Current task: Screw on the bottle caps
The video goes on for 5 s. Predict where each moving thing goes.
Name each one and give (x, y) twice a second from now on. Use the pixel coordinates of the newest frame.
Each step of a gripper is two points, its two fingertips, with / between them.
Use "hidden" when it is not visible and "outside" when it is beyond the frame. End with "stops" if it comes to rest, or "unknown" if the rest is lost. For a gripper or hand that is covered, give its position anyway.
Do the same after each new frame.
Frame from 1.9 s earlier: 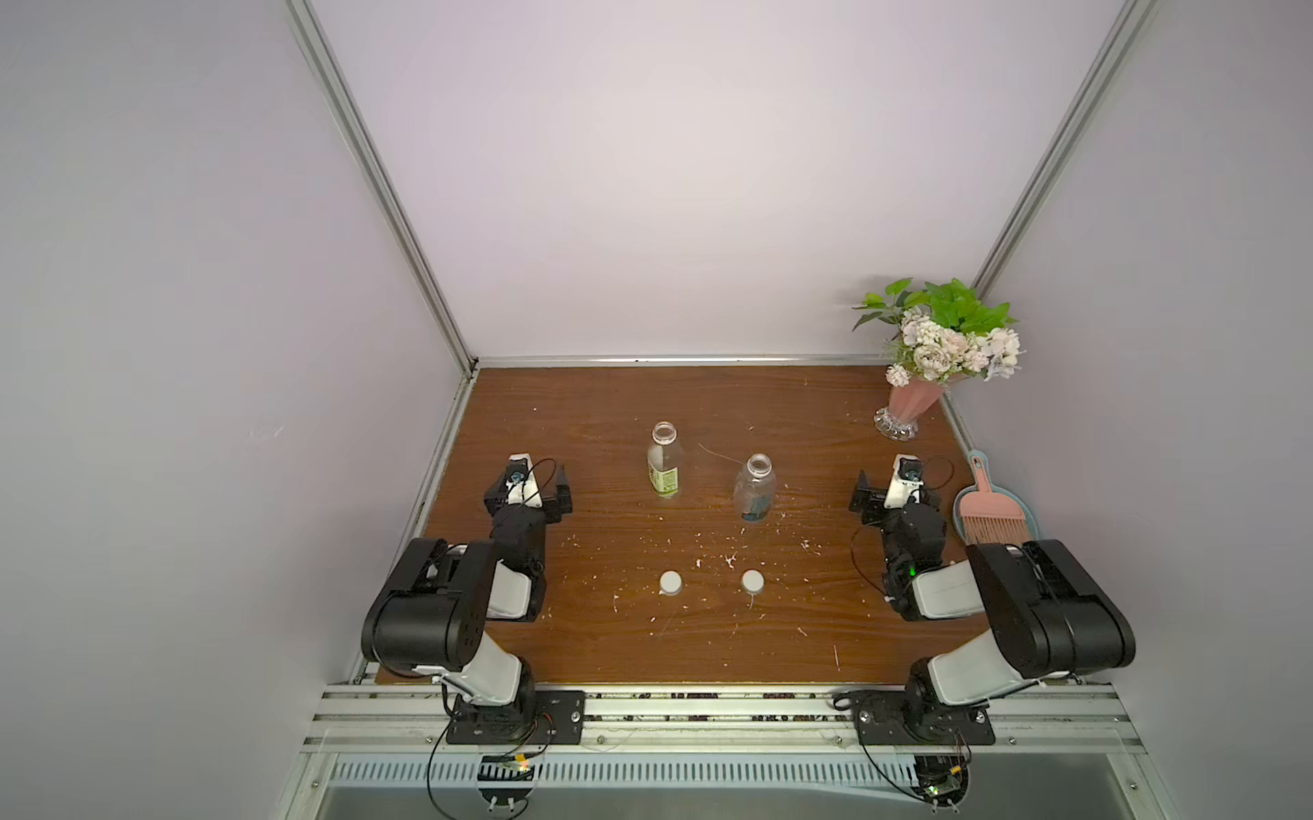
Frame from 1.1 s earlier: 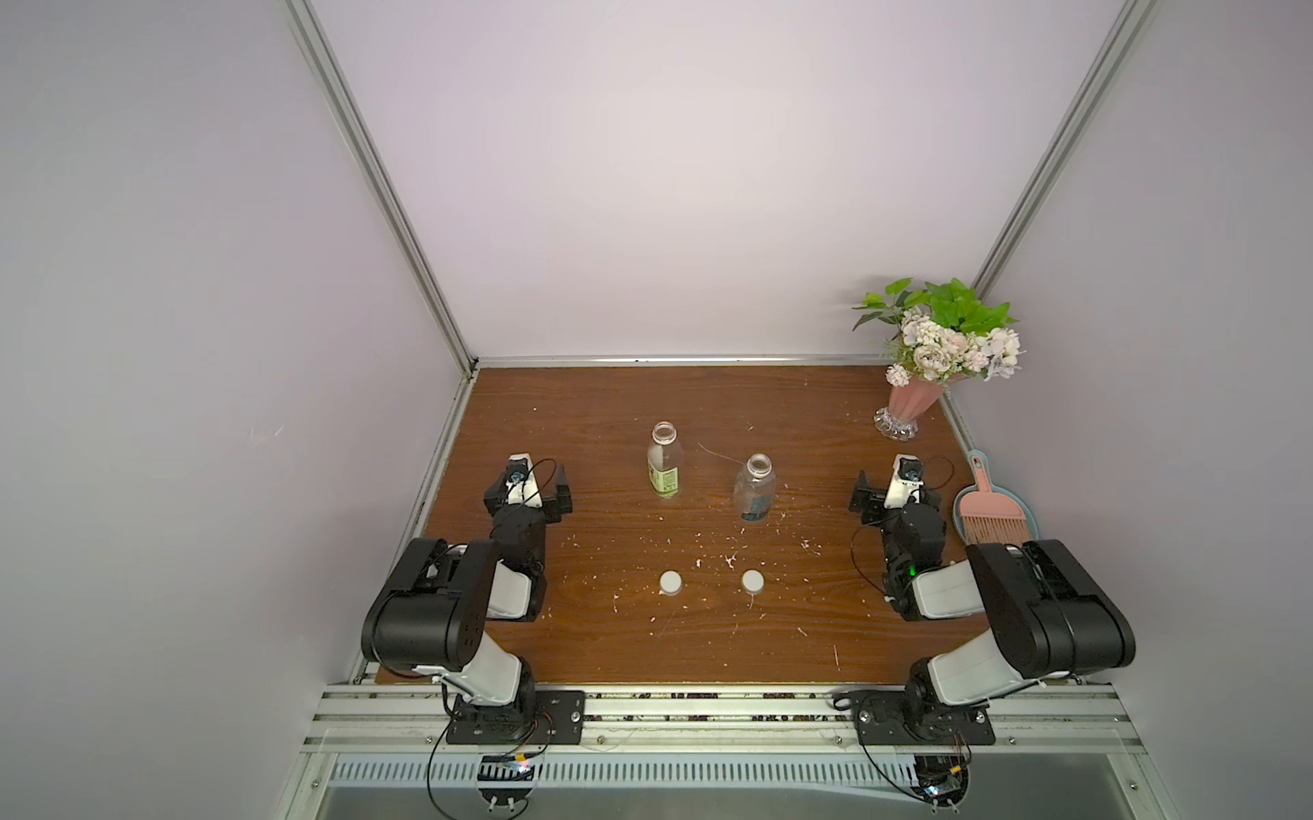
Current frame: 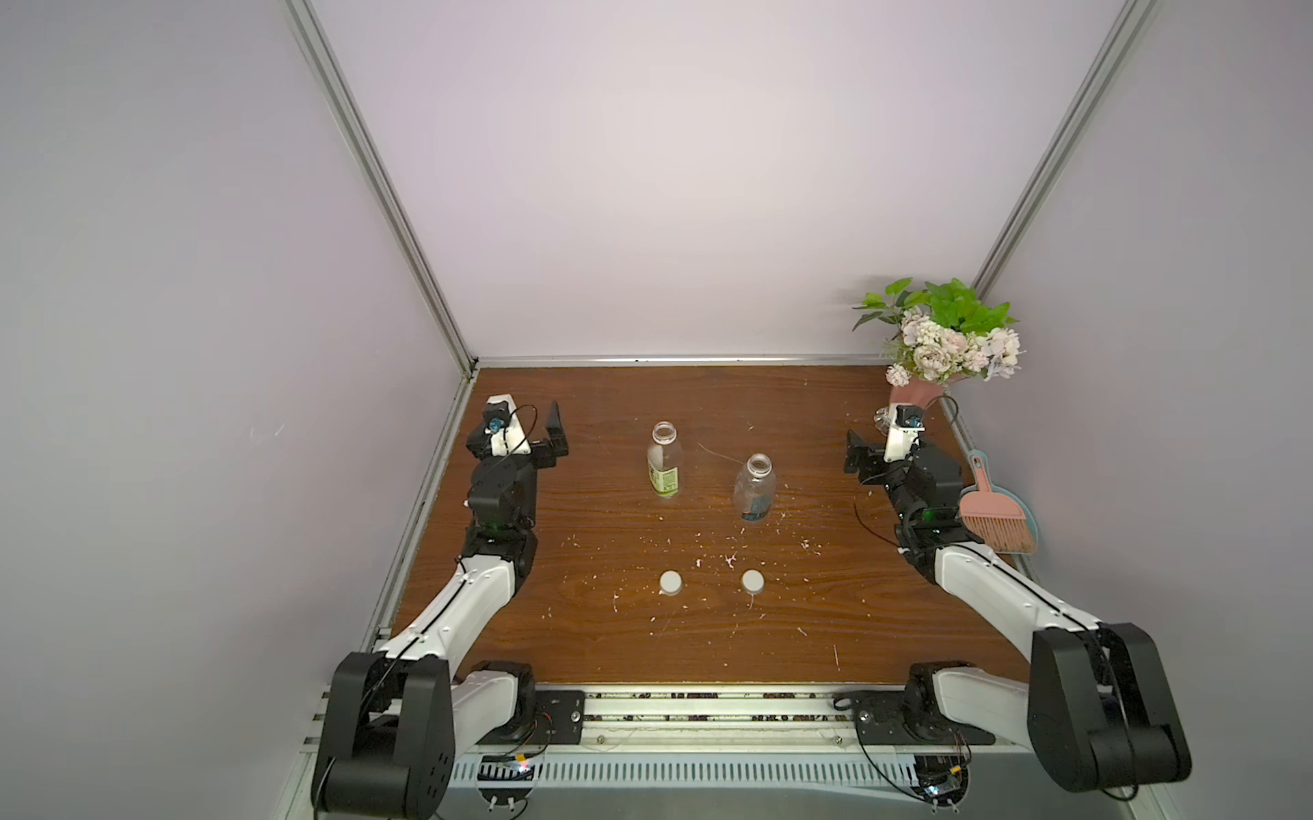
clear plastic bottle: (755, 488) (755, 488) (755, 488) (755, 488) (755, 488) (759, 490) (757, 478) (759, 453) (749, 469) (747, 488) (748, 495)
robot's left gripper: (500, 412)/(554, 405) (538, 417)/(588, 413) (540, 426)/(589, 422) (545, 429)/(593, 426) (546, 431)/(594, 427) (550, 431)/(597, 428) (568, 420)/(612, 423) (633, 407)/(657, 437) (724, 460)/(731, 506) (734, 472)/(741, 520) (734, 474)/(741, 522)
robot's right gripper: (848, 431)/(897, 432) (780, 431)/(823, 415) (746, 461)/(782, 441) (740, 467)/(773, 448) (745, 467)/(770, 453) (748, 465)/(764, 456) (753, 449)/(769, 441) (773, 432)/(784, 419) (769, 447)/(771, 428) (767, 463)/(763, 443) (769, 466)/(761, 447)

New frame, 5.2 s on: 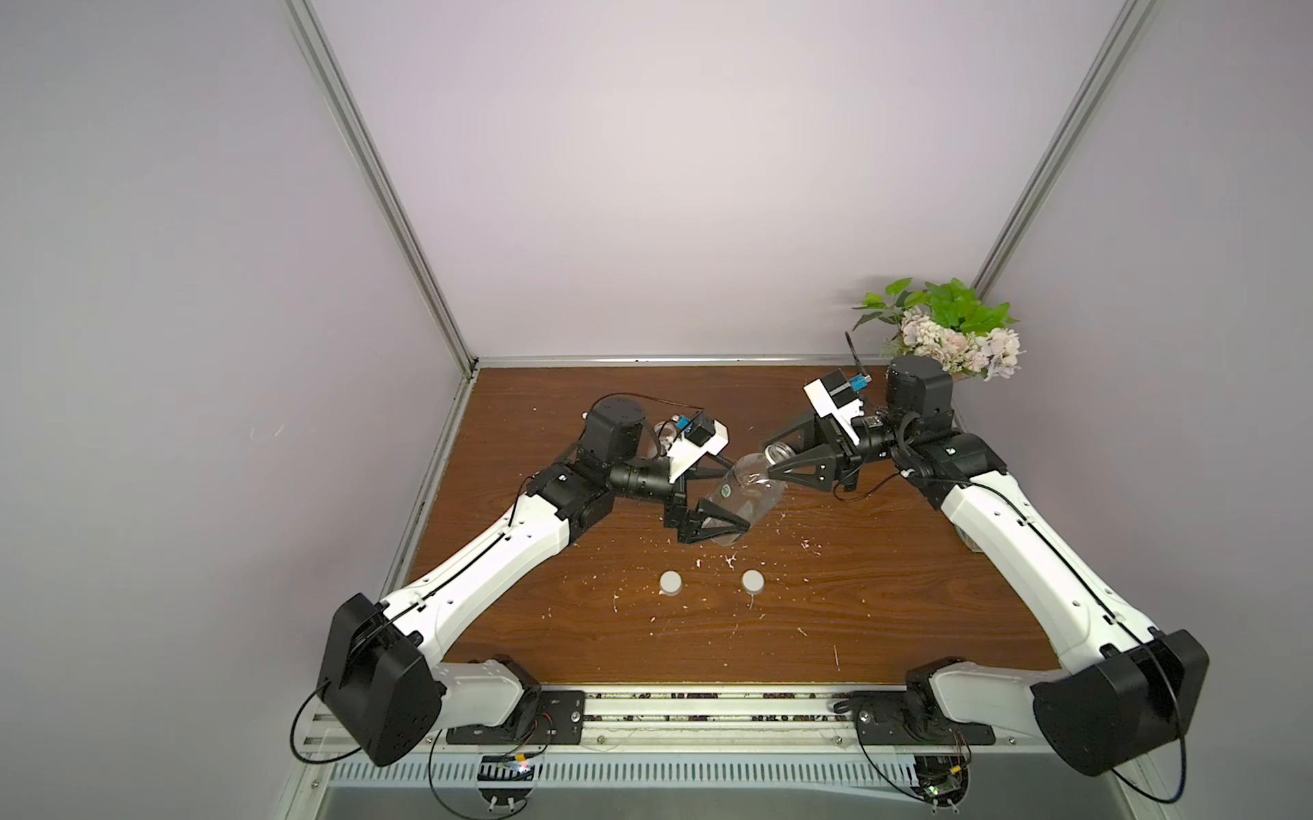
clear plastic bottle: (749, 494) (744, 499) (741, 499) (741, 496) (741, 496) (741, 494) (738, 496) (729, 492) (719, 486) (702, 481) (692, 480)
robot's left gripper: (738, 475)/(743, 522) (745, 480)/(747, 523) (746, 485)/(748, 525) (745, 492)/(747, 522) (747, 495)/(747, 518) (747, 494)/(747, 517) (743, 495)/(744, 519) (731, 498)/(737, 520) (713, 481)/(725, 506) (688, 475)/(705, 500) (679, 479)/(697, 502)
robot's right gripper: (772, 469)/(763, 448) (771, 474)/(761, 452) (765, 476)/(755, 454) (765, 473)/(755, 452) (765, 471)/(756, 450) (764, 467)/(755, 446) (768, 466)/(753, 423) (801, 413)/(812, 370) (786, 447)/(819, 435) (754, 520)/(792, 501) (743, 575)/(776, 549)

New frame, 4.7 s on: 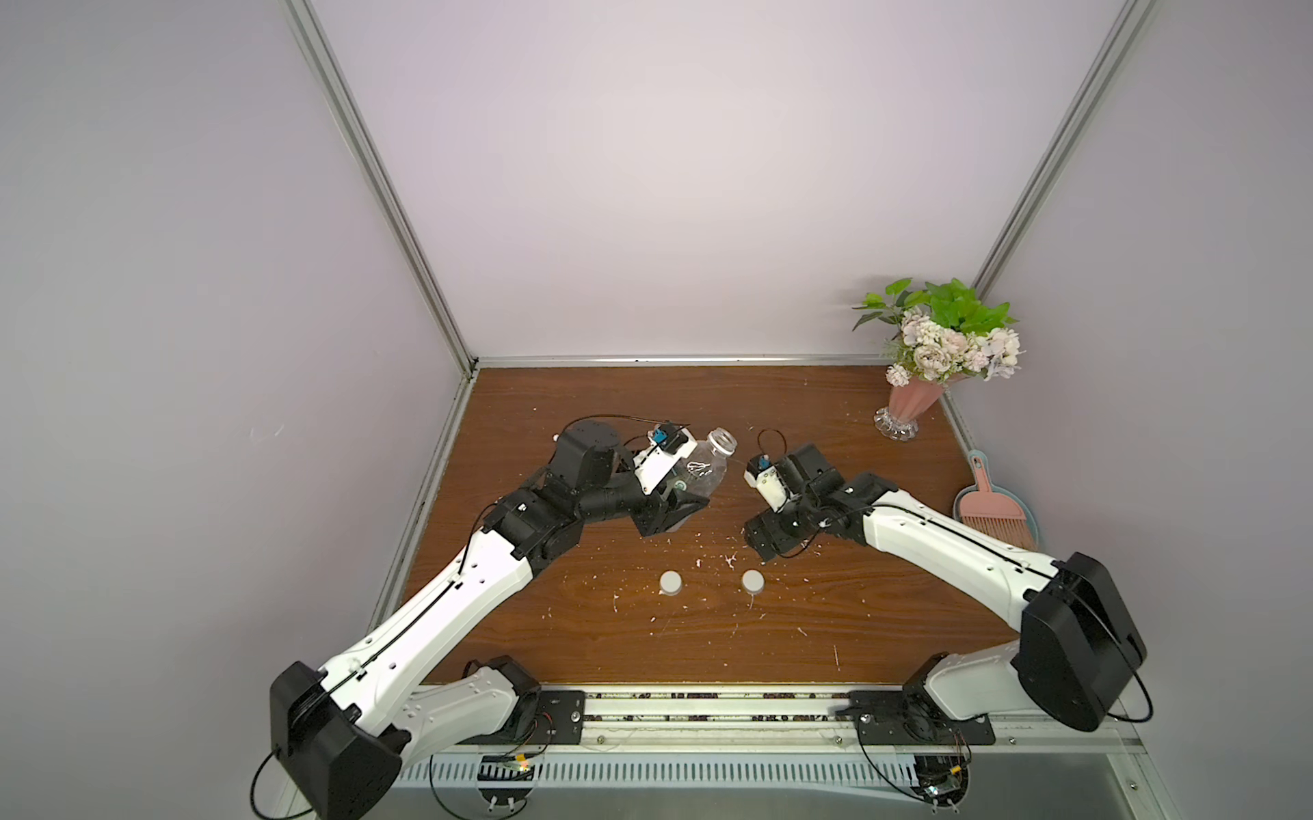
clear plastic bottle: (695, 480) (690, 480) (685, 480) (683, 480) (683, 480) (683, 482) (691, 495) (698, 505) (703, 511) (707, 517) (709, 524)
white bottle cap: (753, 582) hidden hidden hidden (753, 590) (768, 536) (773, 476) (762, 466) (751, 460) (746, 466) (745, 477)
robot's left gripper: (685, 473)/(702, 497) (677, 478)/(696, 501) (675, 478)/(693, 500) (673, 477)/(692, 499) (673, 477)/(692, 500) (672, 479)/(691, 502) (683, 492)/(700, 514) (691, 499)/(704, 525) (697, 505)/(709, 531) (703, 513)/(714, 539) (704, 519)/(714, 545)
robot's right gripper: (747, 538)/(784, 516) (743, 582)/(777, 555) (744, 591)/(774, 566) (742, 587)/(766, 568) (744, 585)/(760, 573) (753, 531)/(769, 522) (767, 474)/(778, 460) (759, 479)/(762, 461) (752, 467)/(751, 450) (747, 472)/(746, 455) (747, 486)/(745, 469)

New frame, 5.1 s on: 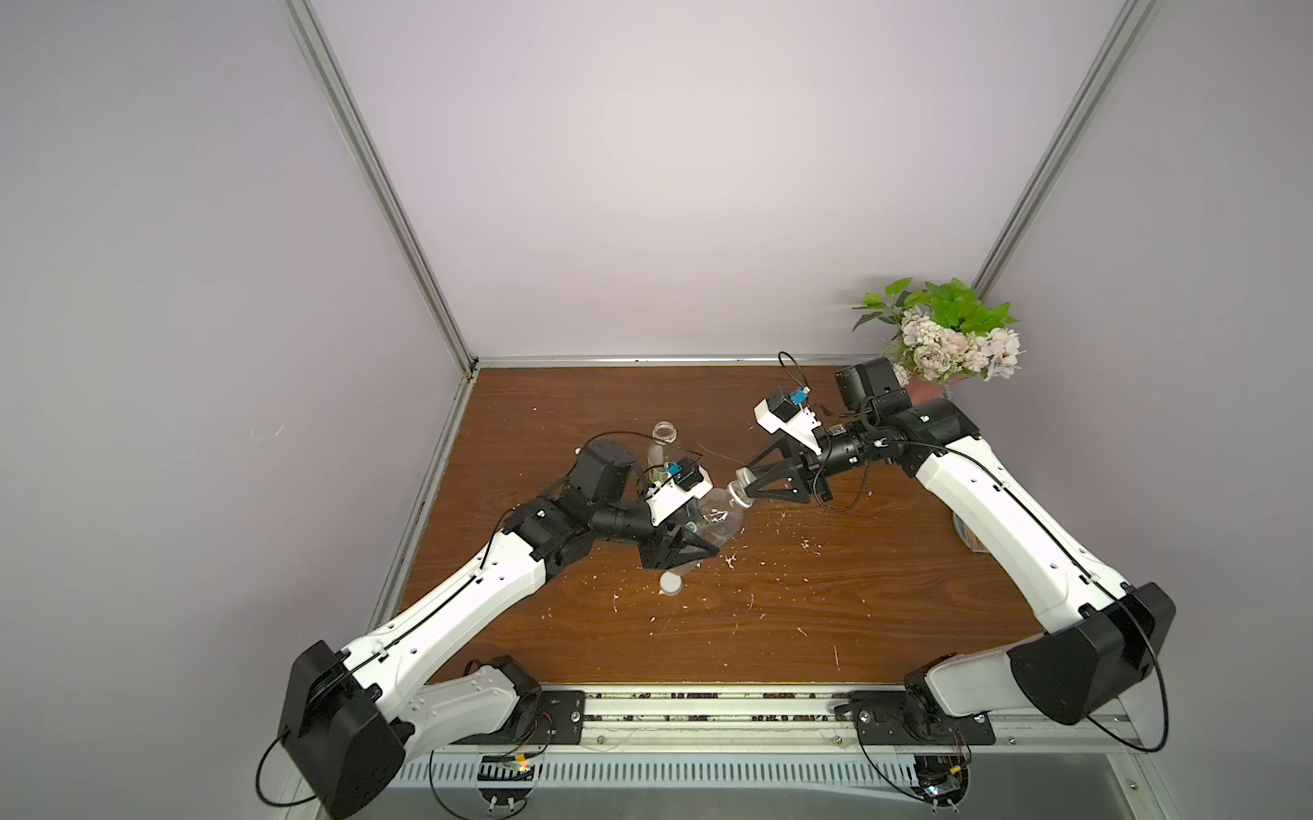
clear plastic bottle: (710, 525) (710, 539) (707, 540) (705, 541) (703, 541) (702, 541) (687, 535) stops
white bottle cap: (745, 480) (745, 494) (743, 500) (741, 504) (738, 504) (734, 504) (720, 500) (706, 492) (701, 491) (703, 495) (712, 498)
robot's left gripper: (704, 520)/(714, 546) (704, 533)/(713, 560) (699, 527)/(708, 555) (696, 534)/(705, 561) (693, 533)/(703, 561) (691, 536)/(702, 563) (674, 527)/(687, 554) (661, 510)/(676, 538) (662, 506)/(676, 534) (663, 512)/(677, 540) (679, 512)/(691, 542)
robot's right gripper: (746, 489)/(744, 472) (747, 504)/(744, 487) (749, 518)/(747, 500) (744, 516)/(742, 499) (741, 514)/(738, 498) (736, 513)/(733, 499) (720, 515)/(719, 503) (708, 504)/(708, 498) (702, 496)/(704, 496) (702, 500)/(704, 499) (715, 506)/(717, 494)

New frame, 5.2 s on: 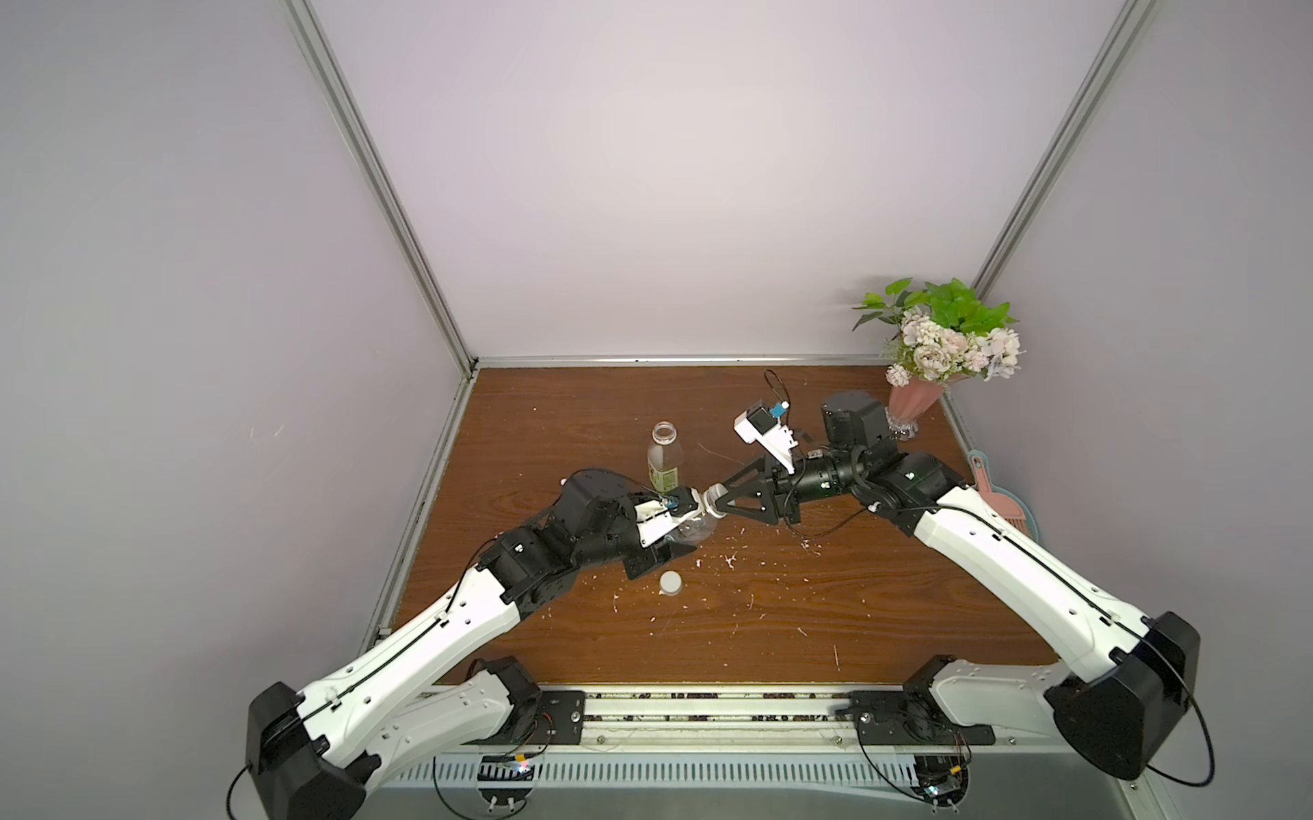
white bottle cap: (716, 498) (724, 504) (718, 502) (710, 502) (706, 508) (700, 504) (706, 493) (712, 482) (721, 481) (728, 488) (778, 567)
robot's left gripper: (681, 512)/(694, 542) (690, 519)/(701, 550) (687, 517)/(698, 547) (676, 513)/(689, 543) (669, 519)/(681, 549) (660, 512)/(673, 541) (660, 497)/(675, 524) (672, 485)/(687, 513) (677, 484)/(692, 511) (683, 488)/(696, 516) (691, 477)/(705, 504)
robot's right gripper: (717, 505)/(718, 492) (724, 515)/(724, 497) (716, 516)/(716, 498) (707, 514)/(711, 502) (700, 514)/(709, 513) (692, 504)/(704, 508) (696, 491)/(706, 496) (715, 473)/(724, 478) (720, 471)/(728, 476) (720, 466)/(732, 471) (727, 477)/(742, 483)

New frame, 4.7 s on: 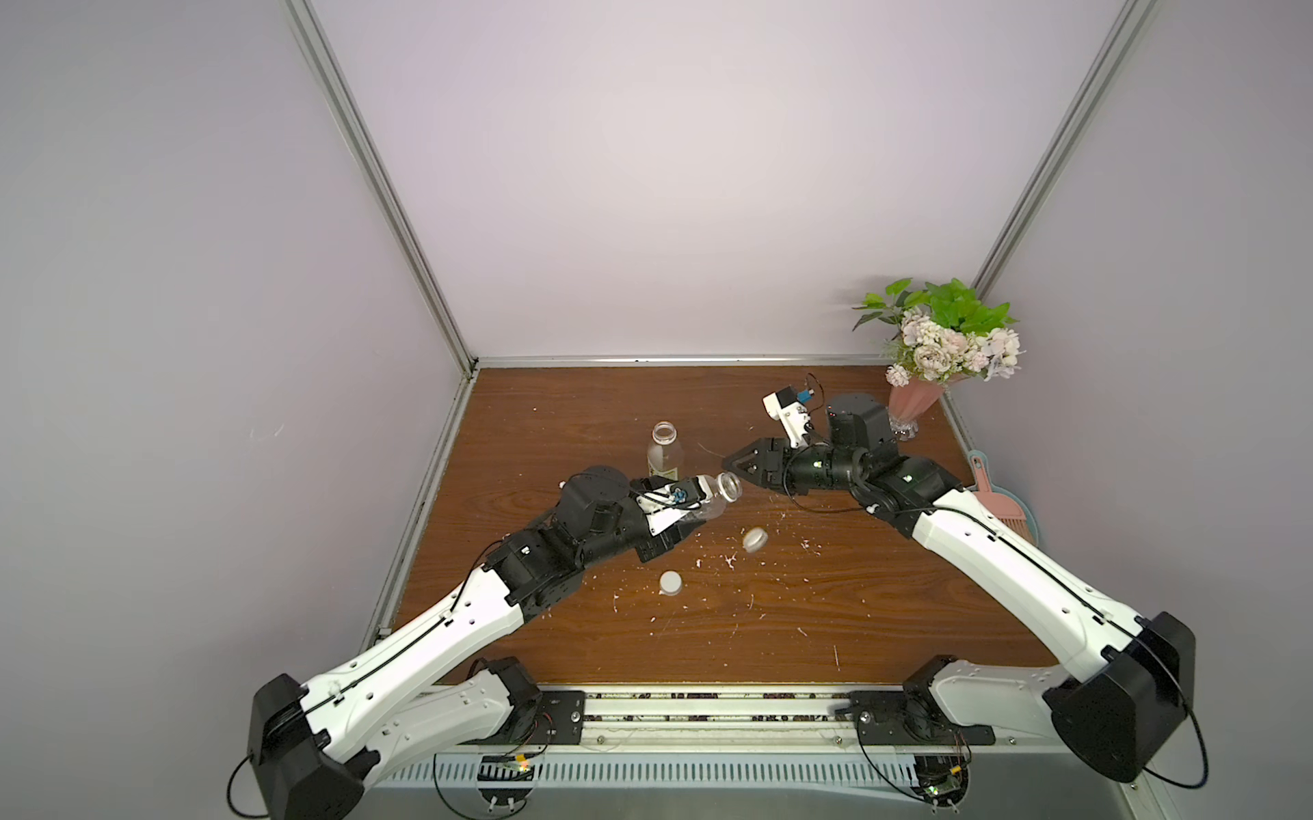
clear plastic bottle: (689, 510) (693, 500) (691, 496) (688, 497) (684, 497) (680, 494) (676, 490) stops
white bottle cap: (755, 539) (794, 586) (794, 599) (794, 599) (796, 596) (804, 580) (812, 565) (817, 557) hidden hidden hidden
robot's left gripper: (687, 487)/(701, 515) (691, 475)/(705, 502) (688, 471)/(703, 499) (687, 473)/(702, 500) (681, 473)/(697, 500) (680, 474)/(696, 500) (674, 469)/(691, 494) (663, 466)/(682, 491) stops
robot's right gripper: (723, 464)/(736, 470) (745, 483)/(764, 490) (791, 553)/(811, 558) (790, 587)/(815, 592) (798, 595)/(815, 599) (806, 590)/(806, 590) (824, 544)/(824, 544) (796, 545)/(821, 541) (795, 553)/(826, 548) stops

